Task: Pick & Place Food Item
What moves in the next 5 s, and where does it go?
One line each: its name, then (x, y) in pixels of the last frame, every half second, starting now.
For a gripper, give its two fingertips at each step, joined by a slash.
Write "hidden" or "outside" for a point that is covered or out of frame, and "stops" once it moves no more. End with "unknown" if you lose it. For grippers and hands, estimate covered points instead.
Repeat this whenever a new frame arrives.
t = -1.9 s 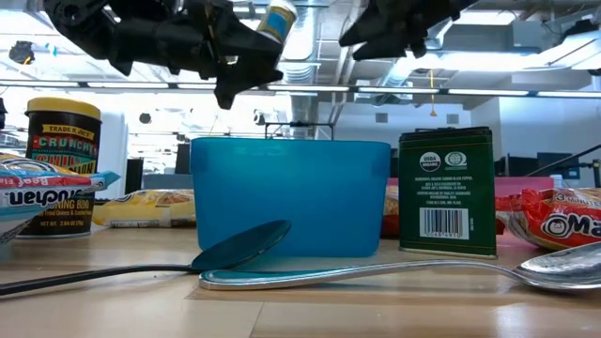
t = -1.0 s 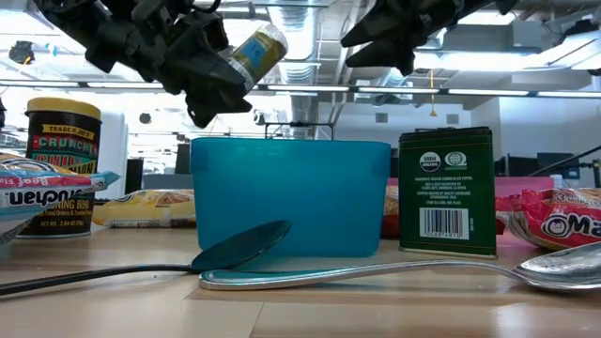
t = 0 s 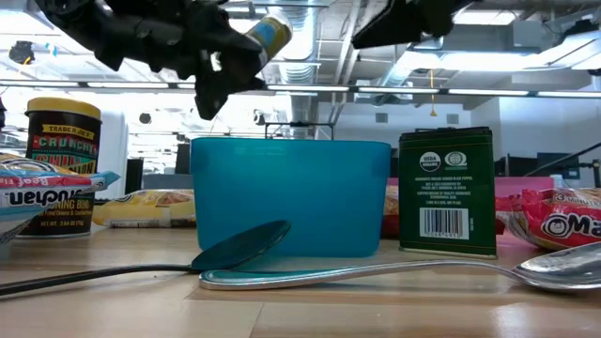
spice jar with black lid: (261, 47) (257, 44) (252, 40) (250, 38) (250, 36) (254, 42) (271, 43) (280, 43) (283, 44) (286, 45) (294, 45)
robot's left gripper: (265, 82)/(263, 53) (261, 68)/(259, 34) (258, 59)/(256, 22) (258, 57)/(256, 21) (259, 56)/(257, 20) (263, 58)/(260, 22) (290, 61)/(288, 24) (290, 62)/(288, 23) (291, 66)/(287, 14) (290, 71)/(285, 17) (281, 83)/(276, 29)
robot's right gripper: (353, 47)/(353, 42) (320, 63)/(317, 41) (290, 35)/(289, 10) (287, 52)/(279, 11) (280, 55)/(271, 13) (276, 58)/(266, 18) (285, 67)/(274, 29) (284, 63)/(275, 36) (284, 63)/(276, 38) (286, 62)/(278, 37) (292, 59)/(285, 38)

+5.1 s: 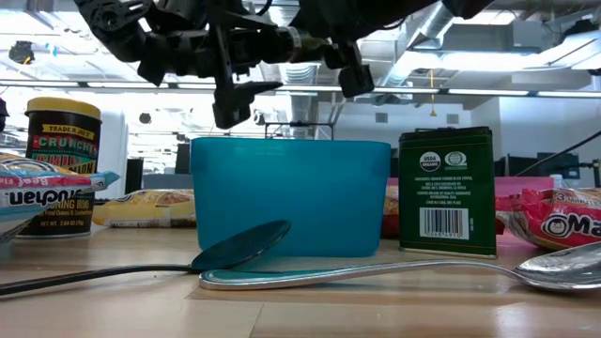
spice jar with black lid: (296, 45) (315, 49) (332, 56) (344, 71) (347, 89) (332, 88) (300, 99) (284, 125) (268, 151) (267, 155) (266, 159)
robot's left gripper: (280, 82)/(275, 27) (277, 73)/(263, 14) (290, 85)/(278, 38) (288, 116)/(290, 87) (288, 118)/(294, 93) (284, 112)/(297, 94) stops
robot's right gripper: (293, 61)/(287, 39) (312, 63)/(310, 45) (335, 61)/(338, 53) (337, 75)/(342, 75) (334, 90)/(339, 93) (318, 87)/(320, 94) (284, 103)/(288, 113) (255, 141)/(261, 148) (255, 155)/(261, 160) (253, 154)/(261, 162) (254, 157)/(262, 165)

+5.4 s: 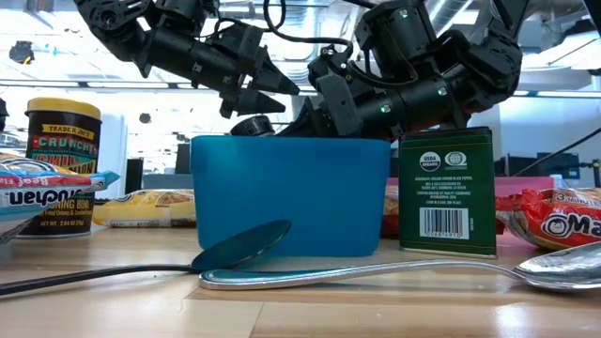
spice jar with black lid: (265, 162) (265, 163) (266, 169) (268, 169) (269, 169) (269, 169) (269, 169) (269, 168) (269, 167) (273, 148) (277, 128)
robot's right gripper: (254, 158)/(262, 166) (254, 157)/(262, 165) (253, 156)/(262, 165) (253, 156)/(262, 165) (240, 148)/(251, 157) (239, 148)/(250, 157) (240, 148)/(249, 156) (240, 147)/(248, 155) (240, 147)/(248, 154) (257, 120)/(263, 130) (266, 104)/(271, 117)

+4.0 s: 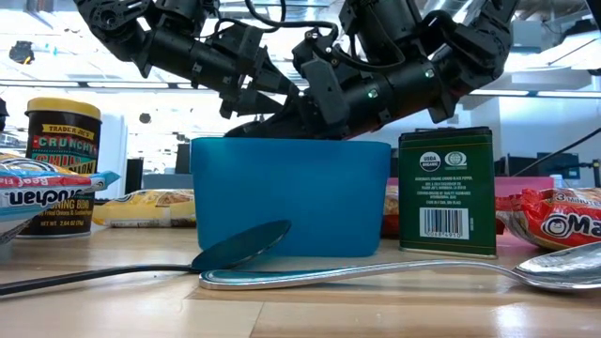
spice jar with black lid: (269, 167) (273, 148) (277, 128) (275, 131) (267, 150) (266, 159) (266, 166) (267, 173) stops
robot's right gripper: (240, 147)/(248, 154) (257, 120)/(263, 130) (266, 104)/(271, 117) (254, 119)/(261, 133) (251, 129)/(258, 141) (252, 137)/(260, 148) (252, 141)/(260, 152) (253, 146)/(262, 159) (253, 146)/(262, 160) (255, 140)/(263, 155) (264, 121)/(271, 138)

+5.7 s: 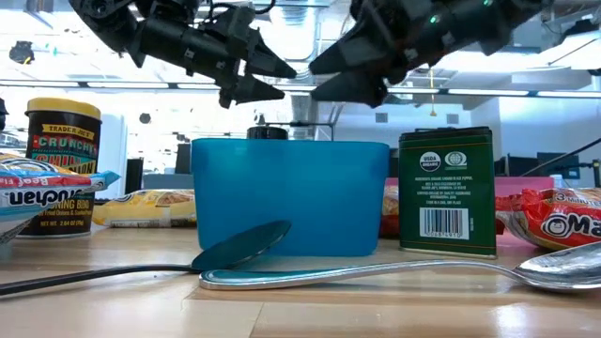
robot's left gripper: (283, 93)/(294, 74) (264, 73)/(270, 49) (256, 79)/(261, 55) (256, 78)/(261, 55) stops
robot's right gripper: (312, 70)/(312, 95) (349, 25)/(343, 69) (358, 52)/(356, 91) (367, 41)/(367, 78) (399, 1)/(397, 47) (448, 30)/(445, 74) (452, 98)/(448, 119) (456, 124)/(451, 133) (452, 128)/(448, 136) (451, 143)/(446, 152) (457, 163)/(450, 168)

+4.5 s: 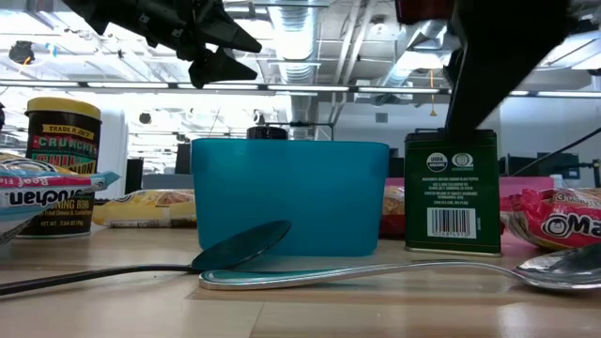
green pepper tin: (453, 192) (453, 192) (450, 192) (444, 192) (442, 190) (442, 188) (435, 156) (418, 82) (347, 76) (323, 80) (318, 157)
robot's right gripper: (451, 143)/(446, 152) (457, 163)/(450, 168) (452, 163)/(447, 165) (446, 159)/(441, 163) (444, 158)/(439, 161) (444, 158)/(439, 161) (446, 117)/(439, 126) (427, 55)/(422, 66) (360, 54)/(359, 62) (335, 60)/(334, 70) (326, 127)/(326, 132)

